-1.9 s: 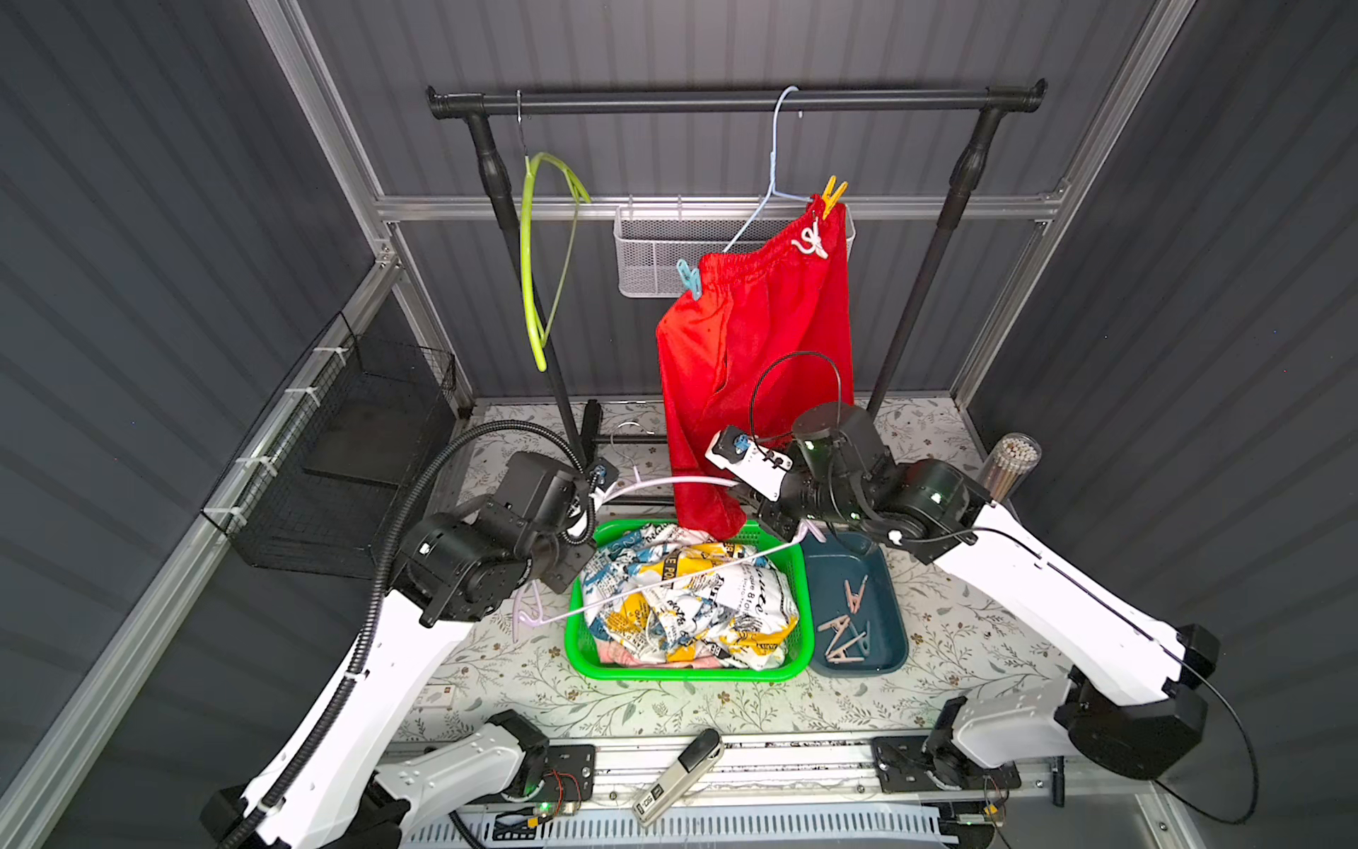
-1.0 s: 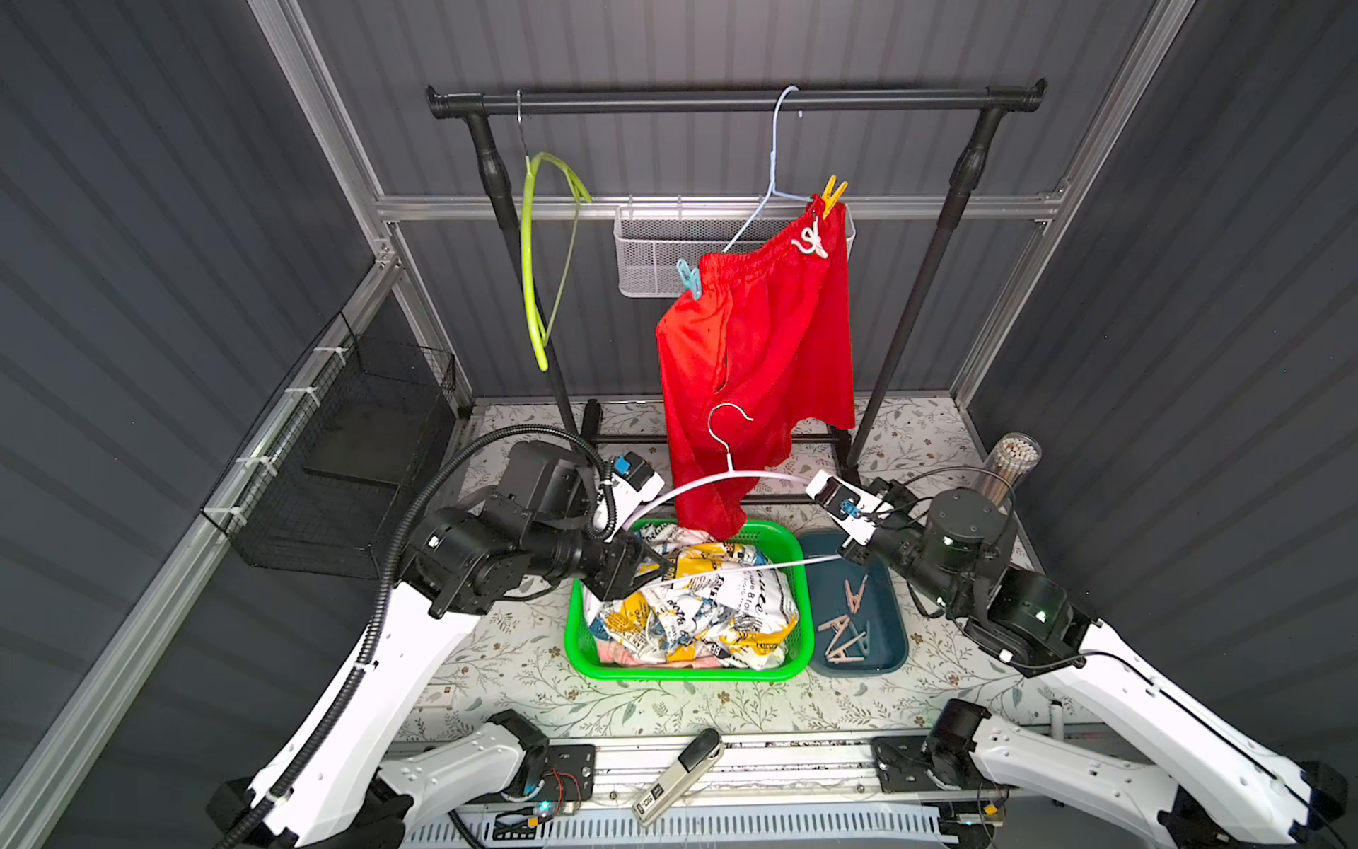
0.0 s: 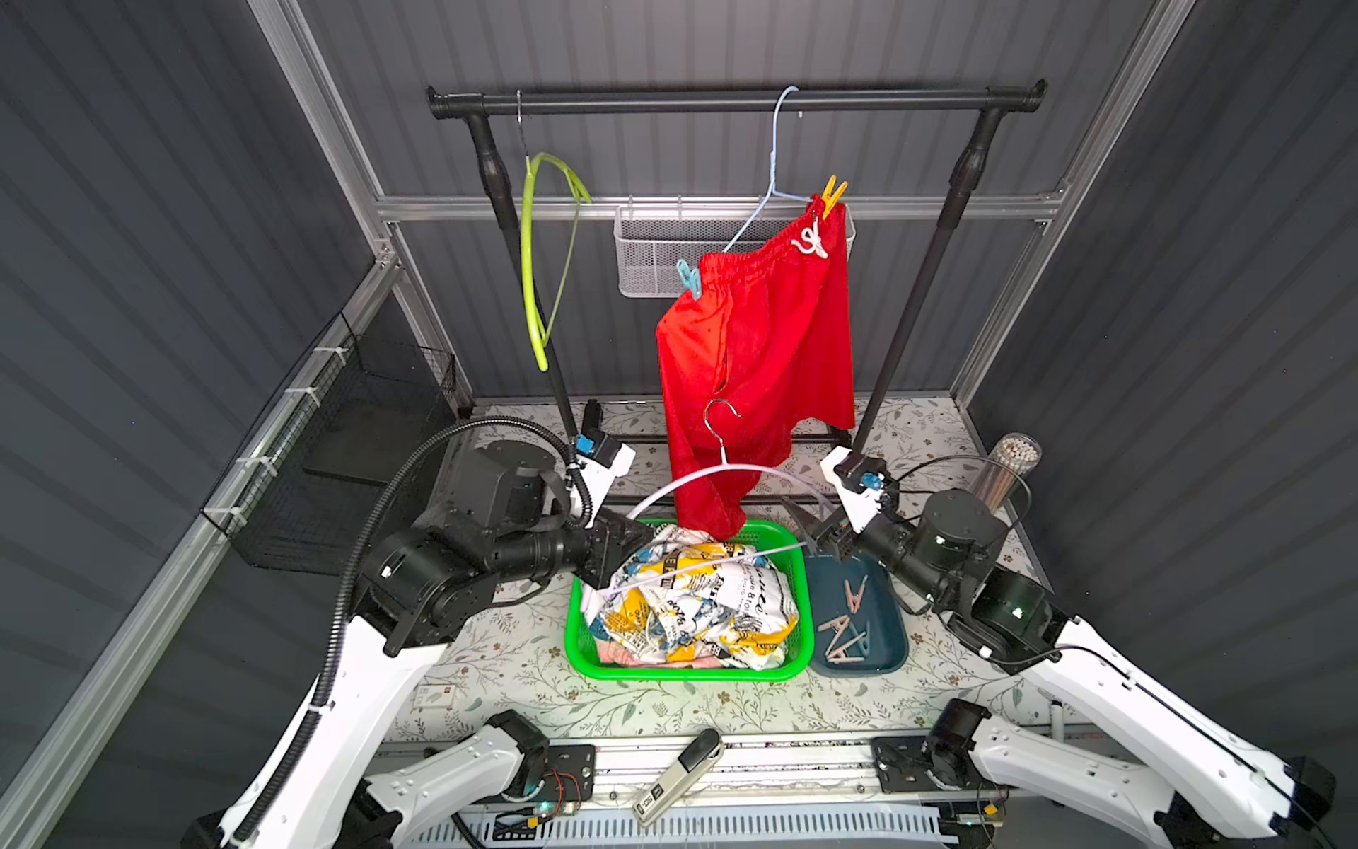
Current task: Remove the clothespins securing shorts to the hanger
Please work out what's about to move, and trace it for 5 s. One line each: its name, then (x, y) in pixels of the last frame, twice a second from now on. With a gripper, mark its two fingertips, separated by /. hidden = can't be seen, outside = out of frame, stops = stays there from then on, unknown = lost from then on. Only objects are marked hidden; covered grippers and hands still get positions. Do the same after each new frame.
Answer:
lilac plastic hanger: (711, 509) (637, 505) (580, 469) (597, 385) (612, 278) (645, 220) (671, 187) (651, 191) (654, 202) (641, 223) (644, 232)
left gripper: (645, 539)/(651, 529) (568, 540)/(575, 529) (522, 515)/(531, 503) (562, 453)/(571, 443) (581, 388)/(592, 381) (624, 330)/(636, 325) (658, 297)/(671, 295) (649, 280)/(662, 280) (639, 297)/(666, 299) (609, 373)/(638, 377) (596, 439)/(626, 444)

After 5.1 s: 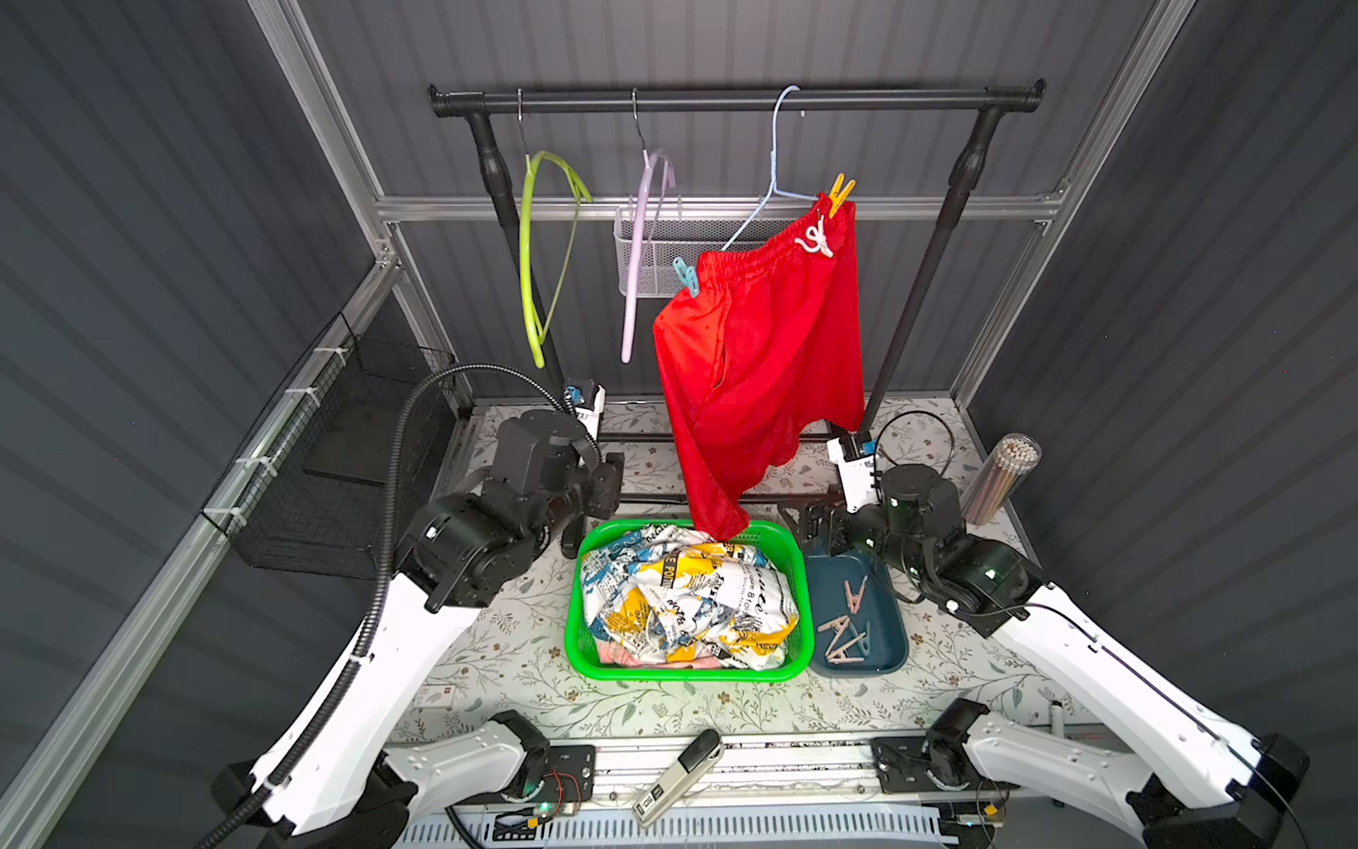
red shorts: (757, 357) (757, 357) (758, 357) (761, 357) (765, 357) (771, 357) (771, 357) (765, 357) (774, 354) (780, 342) (782, 326)
pale blue wire hanger: (772, 208) (772, 208) (772, 208) (772, 208) (774, 208) (778, 208) (779, 209) (777, 210) (784, 206) (785, 192) (781, 171)
yellow clothespin: (840, 193) (840, 193) (840, 193) (840, 193) (838, 192) (836, 190) (833, 190) (828, 192) (840, 186) (849, 169) (853, 145)
light blue clothespin: (685, 276) (685, 276) (685, 276) (688, 277) hidden hidden hidden (710, 287) (714, 282) (711, 272) (704, 259)
left gripper: (594, 452)/(624, 456) (711, 452)/(734, 467) (718, 378)/(742, 395) (678, 327)/(702, 344) (683, 318)/(709, 335) (701, 317)/(726, 334) (707, 310)/(733, 326) (704, 304)/(719, 314) (709, 301)/(718, 308) (708, 292)/(717, 299) (705, 281)/(713, 287)

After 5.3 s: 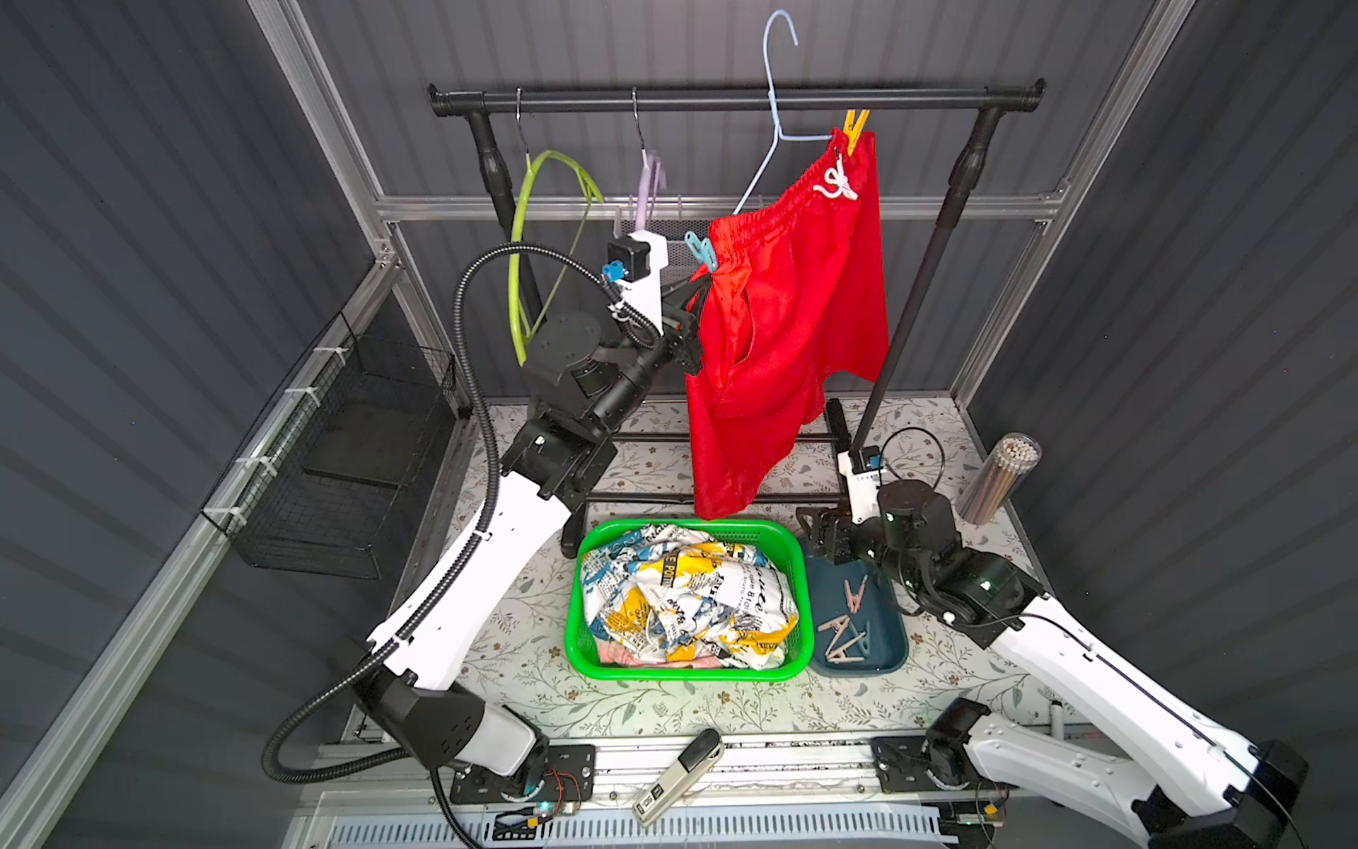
red shorts: (783, 316) (750, 331) (717, 346) (693, 371) (681, 406) (668, 441) (668, 471) (671, 473) (681, 482) (692, 503) (684, 512)
pale blue wire hanger: (779, 159) (736, 163) (690, 175) (658, 209) (652, 259) (647, 310) (630, 353) (627, 356) (667, 355) (702, 373) (678, 381)
yellow clothespin: (855, 132) (830, 122) (805, 120) (788, 146) (786, 198) (783, 250) (776, 291) (778, 294) (807, 307) (811, 347) (770, 353)
light blue clothespin: (700, 250) (639, 273) (576, 304) (533, 350) (524, 397) (516, 444) (488, 487) (481, 495) (521, 479) (569, 465) (562, 466)
left gripper: (702, 274)/(711, 280) (644, 299)/(654, 305) (584, 331)/(595, 337) (545, 375)/(555, 381) (538, 421)/(548, 427) (530, 467)/(541, 473) (508, 508)/(518, 514) (499, 515)/(510, 522) (534, 502)/(545, 508) (573, 489)/(582, 497) (564, 488)/(573, 496)
right gripper: (796, 509)/(808, 548) (810, 474)/(820, 510) (834, 422)/(842, 458) (840, 387)/(846, 424) (797, 414)/(803, 451) (753, 441)/(760, 478) (804, 460)/(817, 499) (856, 436)/(860, 472) (816, 462)/(822, 500) (800, 525)/(805, 559) (798, 527)/(804, 563)

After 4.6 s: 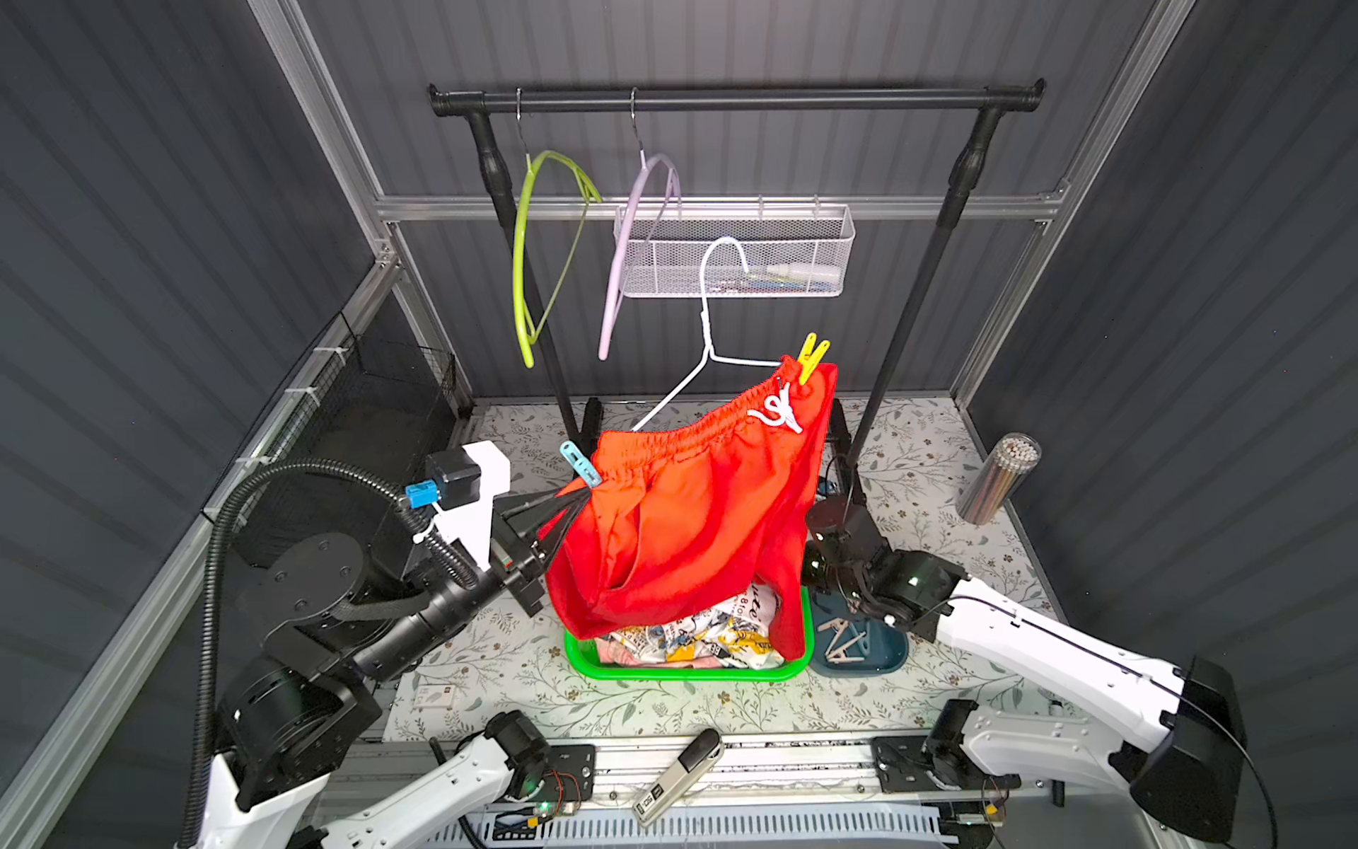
red shorts: (694, 507) (681, 514) (688, 528) (696, 543) (702, 553) stops
pale blue wire hanger: (709, 378) (671, 382) (702, 399) (734, 416) (758, 428) (766, 431) (768, 429) (770, 429) (772, 429) (768, 429) (760, 445)
yellow clothespin: (811, 357) (760, 352) (782, 380) (805, 408) (823, 427) (831, 433) (839, 433) (842, 435) (845, 437) (855, 439) (875, 487)
light blue clothespin: (579, 463) (558, 467) (591, 469) (625, 472) (651, 473) (662, 471) (660, 470) (664, 469) (666, 469) (662, 467) (652, 473)
left gripper: (581, 486)/(590, 495) (560, 488)/(569, 497) (590, 490)/(597, 499) (619, 491)/(626, 502) (642, 492)/(648, 502) (653, 490)/(658, 501) (652, 490)/(658, 499) (656, 490)/(660, 499) (658, 490)/(662, 499) (654, 488)/(658, 497) (642, 492)/(646, 501)
right gripper: (798, 539)/(802, 573) (798, 524)/(804, 560) (810, 479)/(815, 512) (822, 434)/(825, 464) (831, 410)/(832, 435) (834, 416)/(834, 435) (835, 418)/(837, 434) (836, 422)/(838, 435) (838, 424)/(842, 437) (853, 429)/(857, 441) (871, 475)/(875, 489)

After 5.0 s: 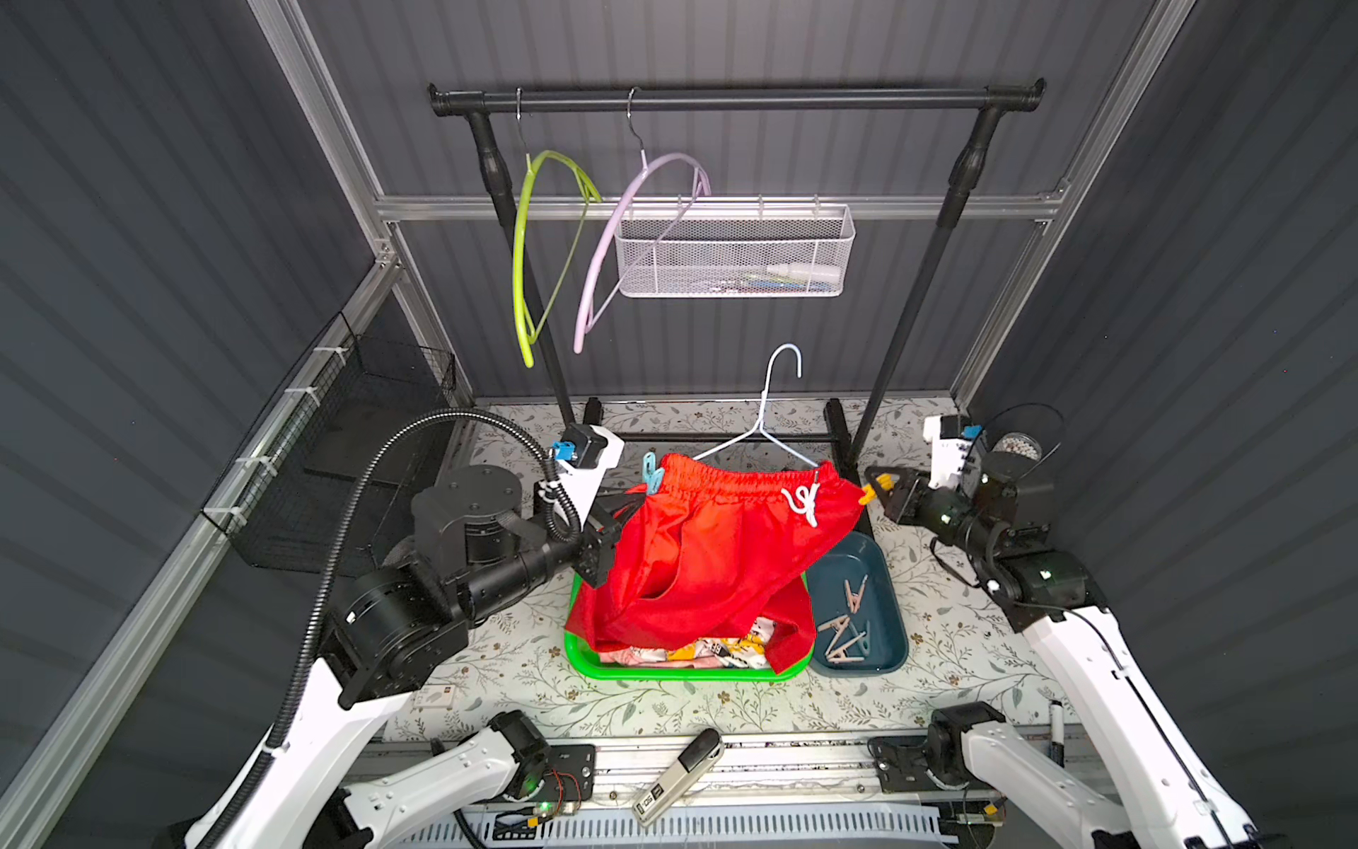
pale blue wire hanger: (760, 446) (728, 426) (699, 408) (717, 422) (728, 437) (745, 451) (755, 461) (753, 470) stops
yellow clothespin: (876, 490) (863, 557) (850, 620) (841, 621) stops
light blue clothespin: (651, 473) (626, 470) (604, 467) (622, 473) (621, 487) (634, 497) (642, 492) (632, 482) (619, 481) (626, 484) (630, 486)
left gripper: (641, 492)/(645, 501) (620, 490)/(624, 499) (601, 489)/(606, 497) (615, 495)/(621, 503) (614, 508)/(620, 516) (625, 507)/(632, 523) (626, 495)/(638, 520) (618, 485)/(639, 501) (618, 476)/(645, 482) (630, 479)/(655, 496) (636, 481)/(658, 505)
right gripper: (872, 478)/(876, 492) (861, 532)/(865, 552) (850, 579)/(855, 603) (841, 503)/(850, 541) (806, 475)/(818, 504) (785, 477)/(794, 494) (790, 486)/(795, 496) (808, 504)/(812, 515) (819, 523)/(823, 534) (825, 526)/(829, 537) (829, 529)/(833, 539)

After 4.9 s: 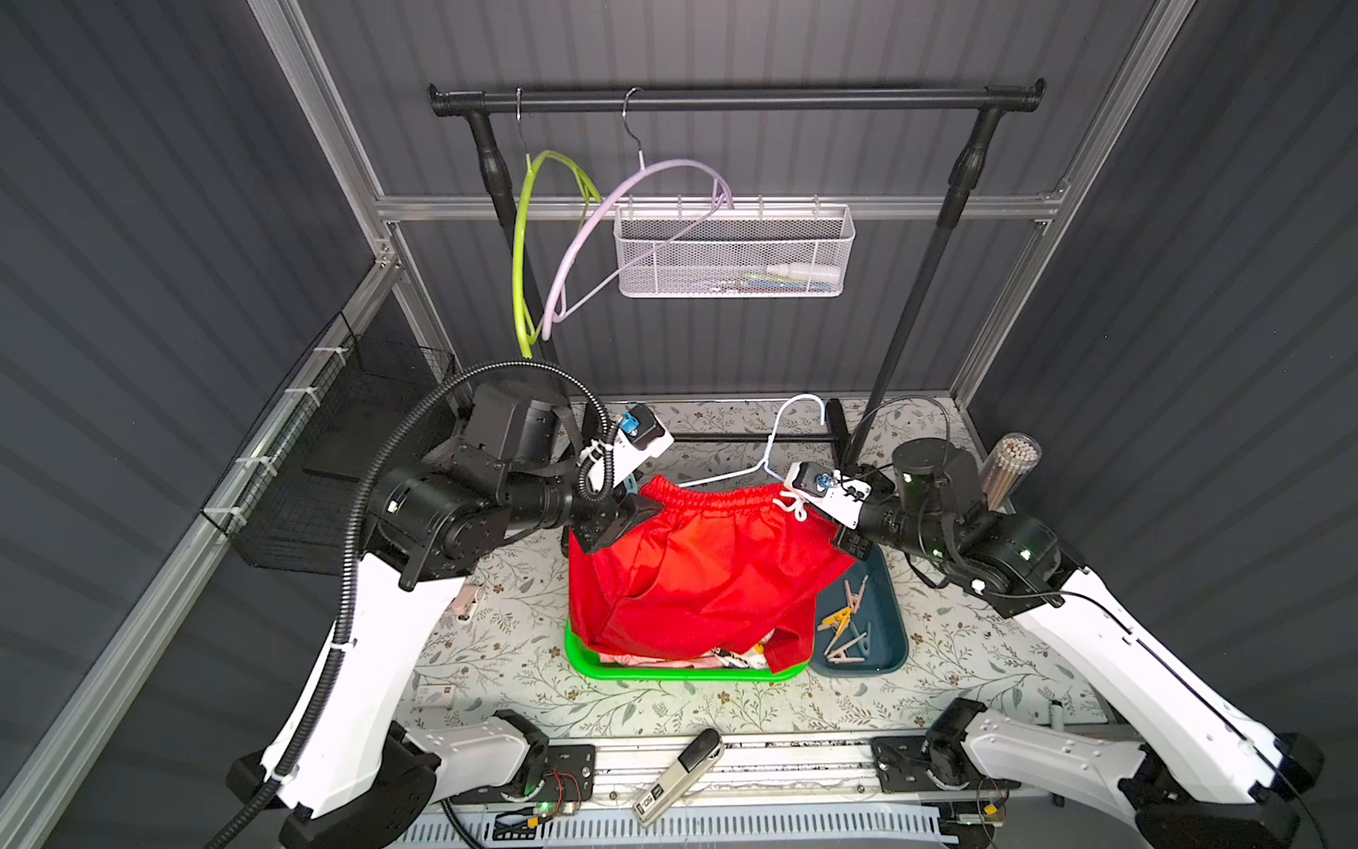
red shorts: (707, 571) (709, 571) (707, 571) (709, 570) (711, 567) (707, 569) (707, 569) (702, 563) (702, 552) (701, 540) (700, 534)
pale blue wire hanger: (757, 478) (753, 478) (753, 478) (761, 475) (770, 471) (766, 475) (762, 475) (753, 469) (745, 450) stops
light blue clothespin: (630, 486) hidden (624, 486) (630, 478) (637, 469) hidden hidden (639, 420) (721, 488) hidden hidden
left gripper: (639, 482)/(662, 507) (630, 480)/(647, 499) (630, 484)/(649, 509) (634, 475)/(651, 495) (639, 465)/(651, 482) (645, 465)/(658, 484) (647, 465)/(660, 484) (653, 424)/(663, 434) (730, 471)/(738, 482) (807, 570)/(807, 585) (856, 614)/(849, 636)
right gripper: (830, 529)/(834, 539) (828, 529)/(832, 539) (828, 529)/(832, 539) (830, 519)/(834, 530) (836, 514)/(840, 524) (832, 514)/(836, 524) (828, 514)/(832, 524) (815, 506)/(820, 517) (802, 484)/(806, 495) stops

